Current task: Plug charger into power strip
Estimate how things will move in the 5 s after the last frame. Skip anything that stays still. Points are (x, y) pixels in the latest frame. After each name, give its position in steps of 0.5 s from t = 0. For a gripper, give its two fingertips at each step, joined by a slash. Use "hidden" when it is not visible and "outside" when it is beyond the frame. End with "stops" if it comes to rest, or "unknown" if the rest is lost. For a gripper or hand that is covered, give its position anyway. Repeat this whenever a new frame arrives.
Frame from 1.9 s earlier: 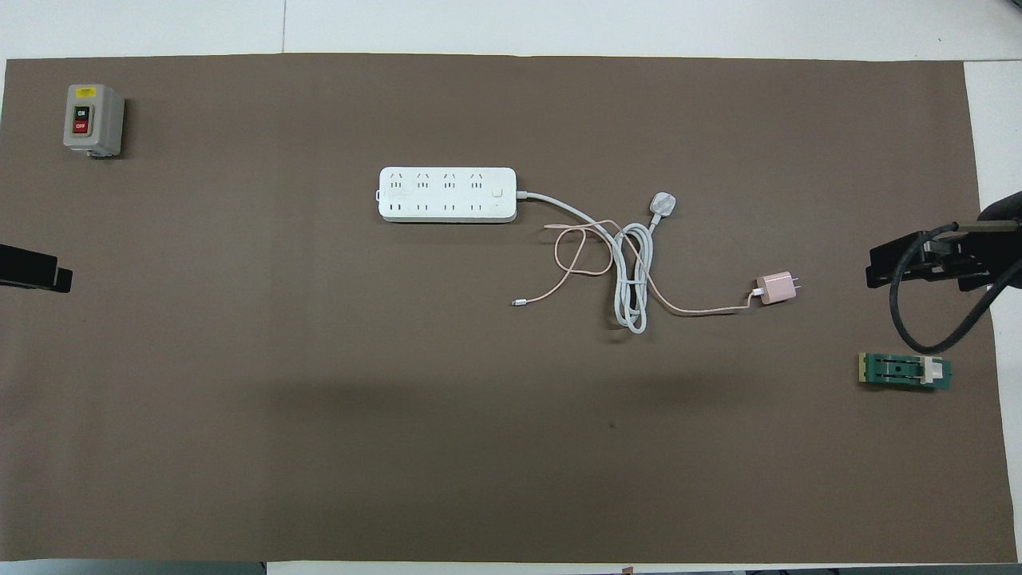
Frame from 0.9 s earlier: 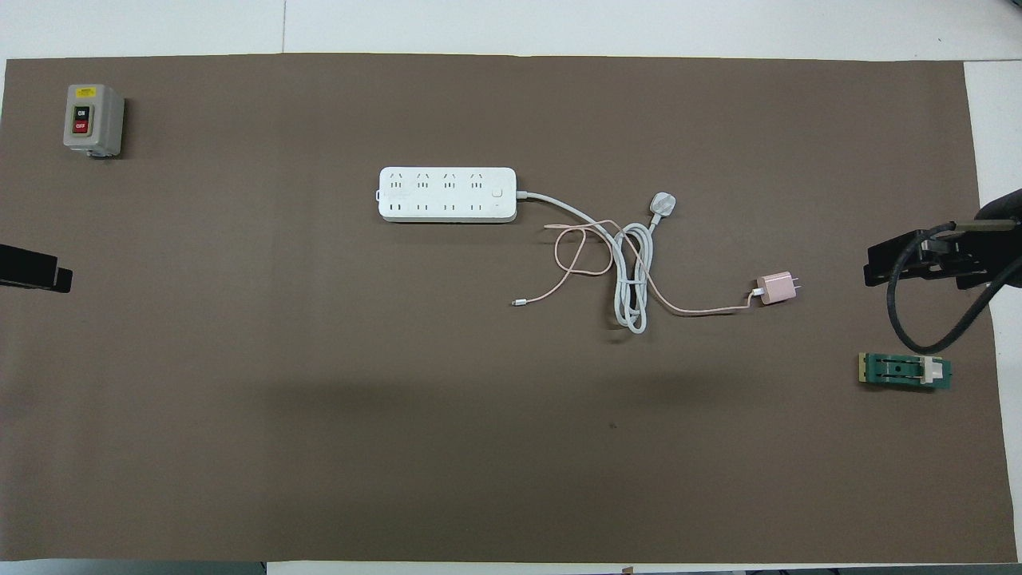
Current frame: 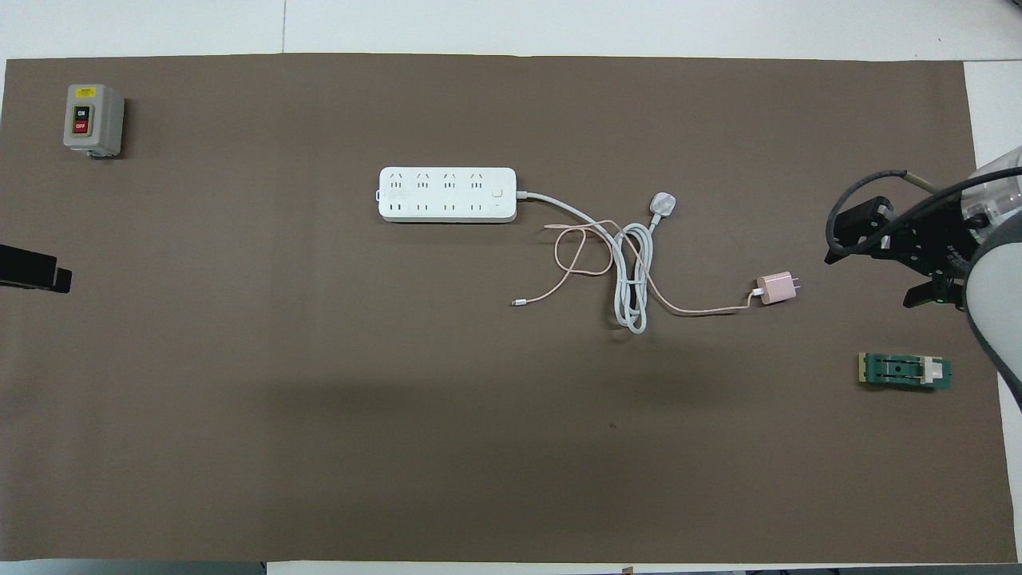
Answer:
robot's left gripper: (59, 282)/outside (106, 287)/(31, 288) (247, 255)/(217, 273) (328, 226)/(328, 247) (383, 245)/(393, 259) (396, 242)/(410, 257) (423, 236)/(435, 250) (421, 236)/(432, 250) (420, 236)/(432, 250) (415, 233)/(427, 247) (415, 227)/(428, 241)
robot's right gripper: (907, 297)/(833, 257) (835, 287)/(787, 233) (818, 299)/(780, 248) (809, 300)/(772, 250) (803, 300)/(768, 252) (802, 297)/(768, 250) (795, 302)/(766, 253) (793, 302)/(766, 252) (788, 312)/(764, 265) stops

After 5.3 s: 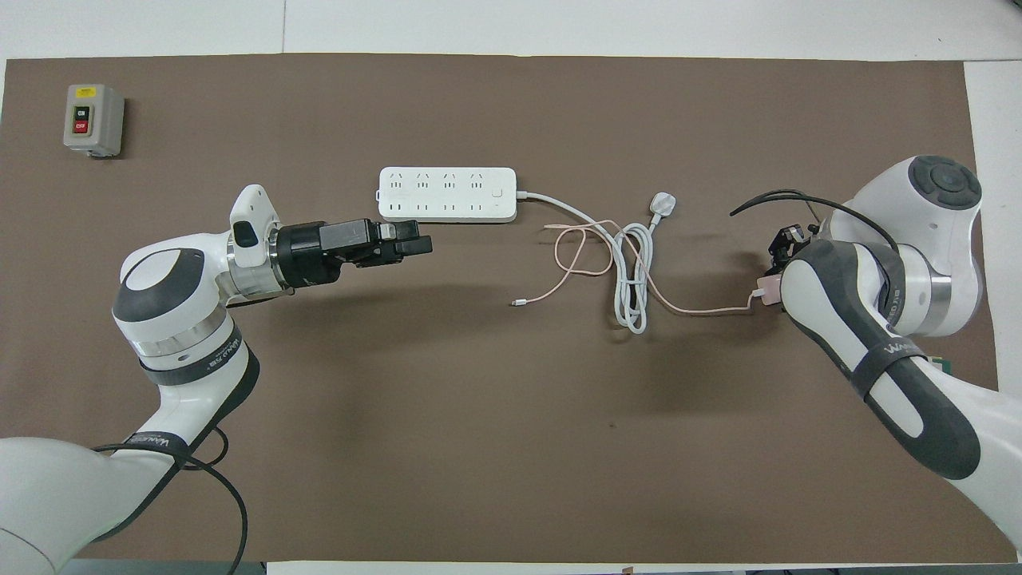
pink charger with cable: (776, 287) (776, 290) (768, 273) (725, 265) (647, 264) (590, 265) (539, 254) (500, 254) stops
robot's left gripper: (415, 227)/(428, 241) (415, 227)/(428, 241) (414, 227)/(427, 240) (414, 227)/(427, 240) (412, 225)/(426, 239) (411, 223)/(425, 236) (414, 223)/(427, 236) (428, 220)/(437, 233) (423, 217)/(430, 229) (427, 232)/(430, 243) (437, 240)/(438, 249)
robot's right gripper: (789, 307)/(771, 272) (784, 301)/(771, 276) (779, 285)/(764, 258) (734, 279)/(718, 250) (655, 279)/(641, 247) (598, 289)/(589, 255) (540, 270)/(536, 236) (503, 280)/(497, 247) stops

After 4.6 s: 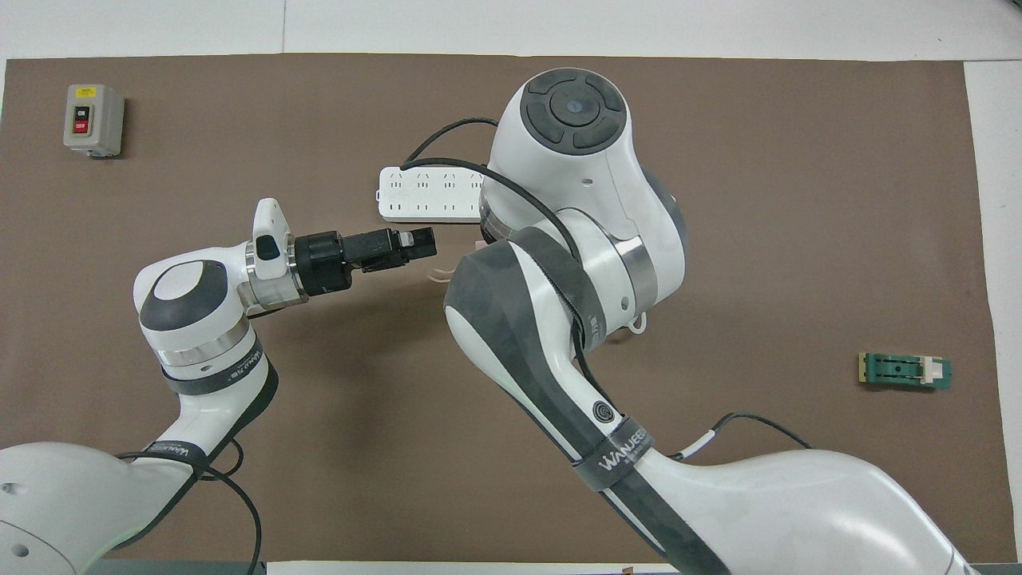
pink charger with cable: (497, 251) (497, 251) (497, 251) (497, 251) (497, 251) (496, 251) (495, 251) (495, 251) (490, 248) (467, 238) (420, 223)
robot's left gripper: (431, 234)/(433, 244) (438, 244)/(439, 252) (456, 261)/(452, 267) (463, 258)/(458, 264) (474, 248)/(470, 256) (475, 249)/(471, 258) (484, 250)/(480, 257) (487, 251)/(485, 254) (487, 251)/(485, 254) (470, 240)/(468, 243) (427, 221)/(426, 227)
robot's right gripper: (503, 273)/(497, 240) (502, 273)/(497, 239) (502, 272)/(496, 239) (502, 272)/(496, 238) (502, 272)/(496, 238) (502, 272)/(496, 238) (501, 272)/(496, 238) (502, 272)/(496, 238) (501, 272)/(496, 238) (510, 283)/(499, 216) (604, 260)/(561, 200)

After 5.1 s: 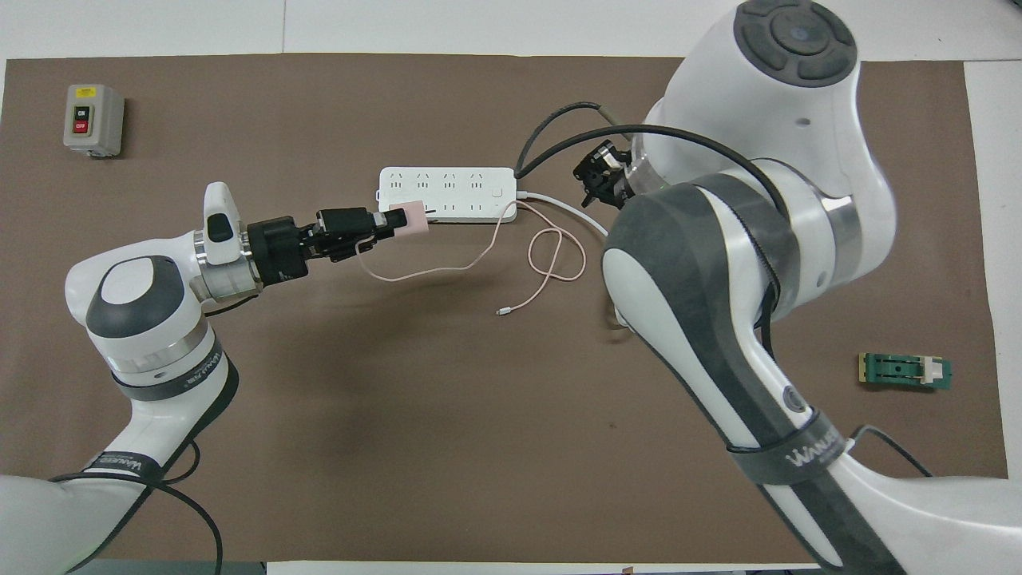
pink charger with cable: (407, 219) (309, 221) (237, 225) (202, 229) (190, 223) (214, 212) (219, 211) (215, 213) (266, 198) (328, 190) (369, 198)
robot's left gripper: (401, 214)/(400, 221) (301, 213)/(294, 221) (235, 222)/(221, 228) (203, 222)/(186, 228) (191, 218)/(173, 225) (215, 202)/(196, 211) (222, 200)/(203, 213) (216, 201)/(204, 221) (249, 190)/(244, 213) (321, 177)/(318, 198) (370, 189)/(369, 208)
robot's right gripper: (642, 258)/(592, 203) (809, 227)/(742, 188) (879, 238)/(797, 215) (958, 269)/(869, 255) (948, 252)/(860, 240) (945, 254)/(858, 244) (964, 252)/(877, 243) (969, 251)/(883, 242) (982, 251)/(893, 241) stops

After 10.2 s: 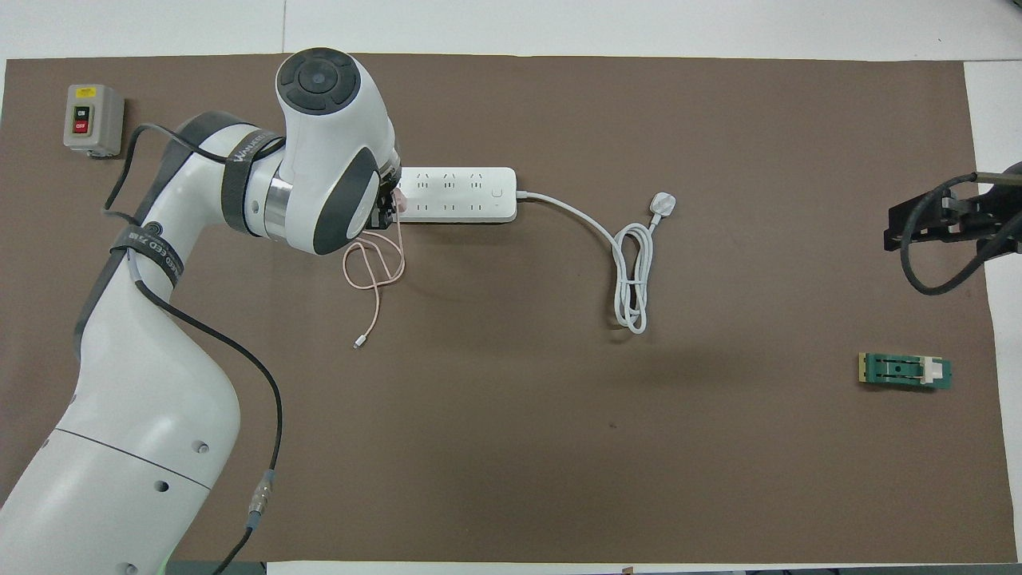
robot's left gripper: (389, 189)/(388, 208) (389, 192)/(389, 210) (390, 193)/(390, 212) (391, 194)/(391, 213) (392, 194)/(391, 213) (388, 184)/(382, 225) (338, 134)/(330, 197) (231, 132)/(198, 197) (78, 186)/(5, 240) (37, 253)/outside (87, 258)/(1, 288)

